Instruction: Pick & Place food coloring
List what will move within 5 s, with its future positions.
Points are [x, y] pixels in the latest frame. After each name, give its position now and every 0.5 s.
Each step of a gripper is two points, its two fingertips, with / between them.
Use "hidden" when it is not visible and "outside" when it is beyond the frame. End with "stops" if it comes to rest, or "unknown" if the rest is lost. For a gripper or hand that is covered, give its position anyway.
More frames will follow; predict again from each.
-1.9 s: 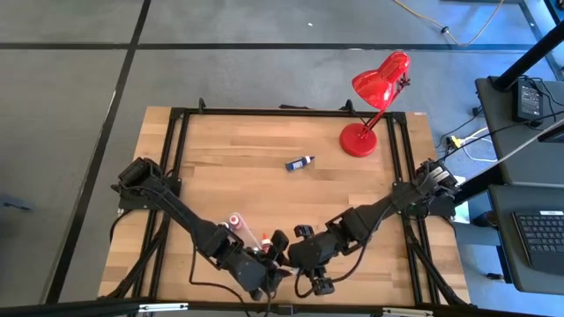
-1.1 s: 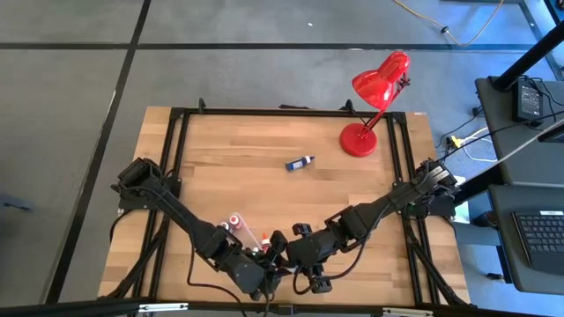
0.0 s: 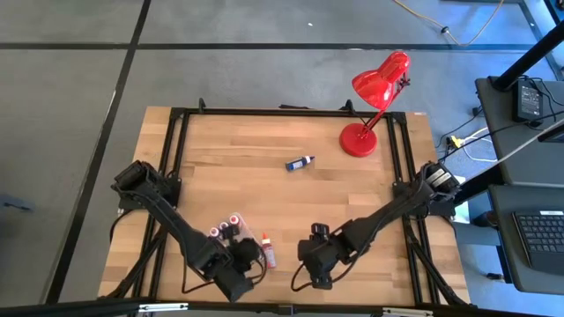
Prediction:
small white-capped vial: hidden [308, 265] [307, 265] [306, 265] [309, 264] [313, 259] [315, 253] [312, 254] stops
robot's left gripper: [252, 254]/[253, 258] [242, 254]/[244, 257] [244, 251]/[246, 254] [244, 251]/[247, 254] [243, 250]/[248, 256] [255, 246]/[261, 257] [281, 249]/[283, 262] [306, 244]/[305, 256] [311, 248]/[310, 257] stops
robot's right gripper: [308, 271]/[309, 254] [312, 274]/[311, 260] [309, 275]/[308, 262] [309, 270]/[309, 261] [311, 267]/[311, 262] [311, 259]/[311, 254] [317, 253]/[316, 248] [314, 259]/[313, 254] [313, 259]/[313, 254] [312, 258]/[312, 253] [316, 263]/[315, 255]

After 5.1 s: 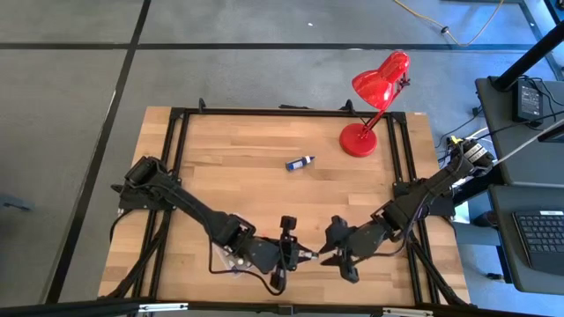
small white-capped vial: [308, 254] [280, 253] [256, 253] [256, 258] hidden hidden hidden hidden [249, 262] [249, 262] hidden
robot's left gripper: [311, 253]/[310, 258] [268, 256]/[269, 261] [236, 262]/[239, 266] [239, 265]/[242, 269] [241, 263]/[243, 267] [239, 262]/[244, 269] [244, 258]/[249, 265] [271, 261]/[269, 271] [284, 247]/[280, 259] [289, 233]/[279, 248] [285, 243]/[273, 253]
robot's right gripper: [320, 263]/[319, 252] [320, 245]/[322, 229] [311, 232]/[316, 218] [310, 232]/[315, 218] [310, 233]/[315, 219] [306, 234]/[312, 220] [286, 250]/[290, 240] [299, 250]/[304, 240] [318, 252]/[323, 242] [324, 245]/[329, 235] [325, 241]/[330, 230]

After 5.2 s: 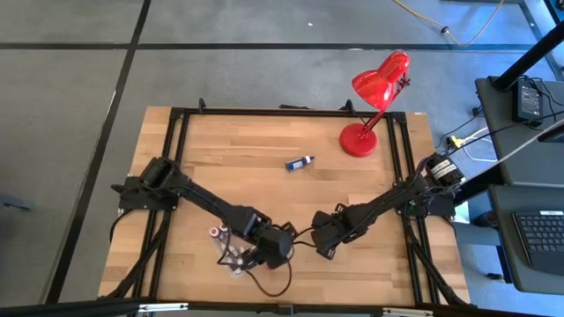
clear tray of bottles: [238, 246] [234, 243] [229, 240] stops
robot's left gripper: [285, 251]/[273, 259] [275, 258]/[266, 263] [261, 254]/[254, 257] [279, 254]/[272, 258] [282, 253]/[272, 260] [282, 253]/[270, 264] [280, 254]/[268, 262] [281, 255]/[271, 261] [278, 243]/[272, 252] [268, 231]/[273, 240] [266, 239]/[271, 247]
robot's right gripper: [324, 239]/[329, 229] [323, 240]/[328, 230] [322, 240]/[327, 230] [322, 240]/[327, 230] [323, 241]/[327, 230] [324, 242]/[328, 231] [333, 242]/[337, 231] [342, 243]/[346, 232] [340, 244]/[344, 233] [335, 247]/[339, 236] [335, 248]/[339, 237]

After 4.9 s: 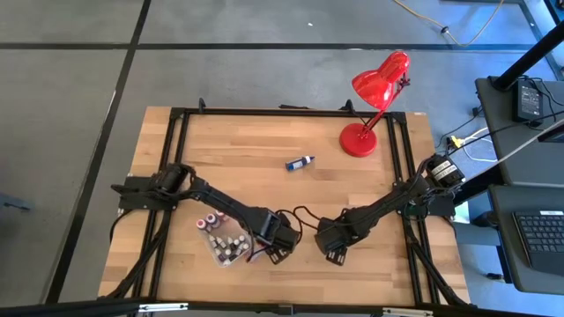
orange-capped food coloring bottle: [257, 251] [260, 251] [264, 251] [252, 240] [241, 230] [238, 226] [239, 227] [239, 228] [237, 229] stops
robot's left gripper: [266, 236]/[272, 244] [264, 241]/[268, 247] [277, 236]/[280, 242] [258, 207]/[263, 213] [242, 214]/[247, 220] [239, 215]/[244, 222] [243, 216]/[247, 222] [242, 216]/[247, 224] [242, 217]/[247, 224] [243, 217]/[248, 224] [221, 237]/[225, 246]
robot's right gripper: [336, 247]/[340, 237] [335, 248]/[339, 237] [335, 248]/[339, 237] [332, 246]/[337, 236] [326, 249]/[331, 239] [309, 256]/[313, 246] stops

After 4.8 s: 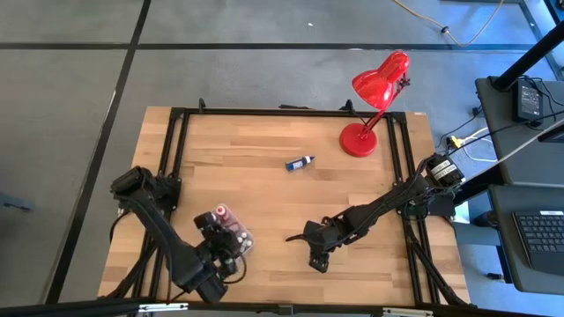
robot's left gripper: [229, 225]/[233, 234] [225, 231]/[230, 239] [223, 230]/[228, 239] [216, 227]/[222, 242] [232, 229]/[233, 243] [236, 230]/[237, 242] [234, 232]/[235, 245] [234, 228]/[237, 244] [230, 228]/[231, 243] [228, 227]/[228, 238] [228, 226]/[228, 237]

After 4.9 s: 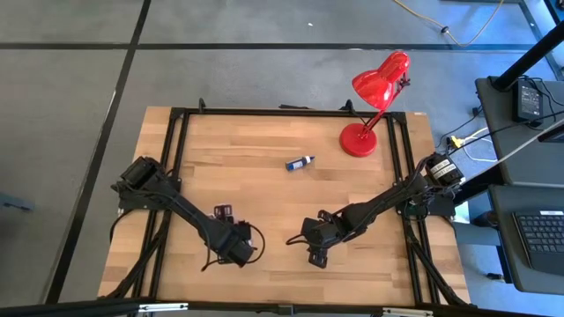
red and white food coloring bottle: [226, 213] [226, 213] [226, 213] [244, 207] [253, 196] [270, 198] [293, 204] [304, 205] [307, 206] stops
robot's left gripper: [228, 226]/[229, 236] [231, 226]/[231, 235] [233, 231]/[232, 238] [240, 214]/[241, 220] [249, 192]/[255, 199] [267, 195]/[272, 204] [295, 199]/[297, 212] [304, 199]/[305, 213] [305, 201]/[305, 216] [313, 201]/[313, 215] [312, 201]/[312, 215]
robot's right gripper: [308, 250]/[310, 239] [308, 250]/[310, 239] [308, 250]/[310, 239] [308, 251]/[310, 239] [300, 228]/[302, 212] [296, 232]/[295, 212] [306, 221]/[307, 200] [311, 218]/[310, 196] [312, 222]/[311, 207] [309, 217]/[308, 200] [309, 219]/[308, 202]

